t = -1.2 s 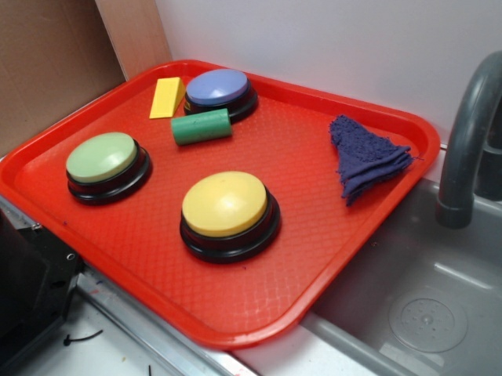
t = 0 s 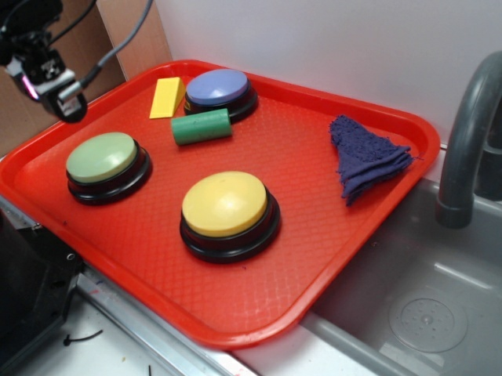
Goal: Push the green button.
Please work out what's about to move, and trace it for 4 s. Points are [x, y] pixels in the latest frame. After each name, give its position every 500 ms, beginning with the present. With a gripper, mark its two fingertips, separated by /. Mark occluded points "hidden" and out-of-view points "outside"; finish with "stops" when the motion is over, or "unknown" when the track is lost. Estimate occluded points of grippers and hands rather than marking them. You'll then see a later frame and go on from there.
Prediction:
green button with black base: [109, 168] [109, 168] [109, 168] [109, 169] [100, 177] [89, 183] stops
robot's right gripper: [52, 93]/[80, 107] [71, 123]/[97, 142] [98, 139]/[124, 163] [103, 139]/[130, 164] [108, 145]/[134, 168] [78, 112]/[108, 136] [56, 88]/[92, 112] [35, 66]/[72, 87] [22, 60]/[59, 77]

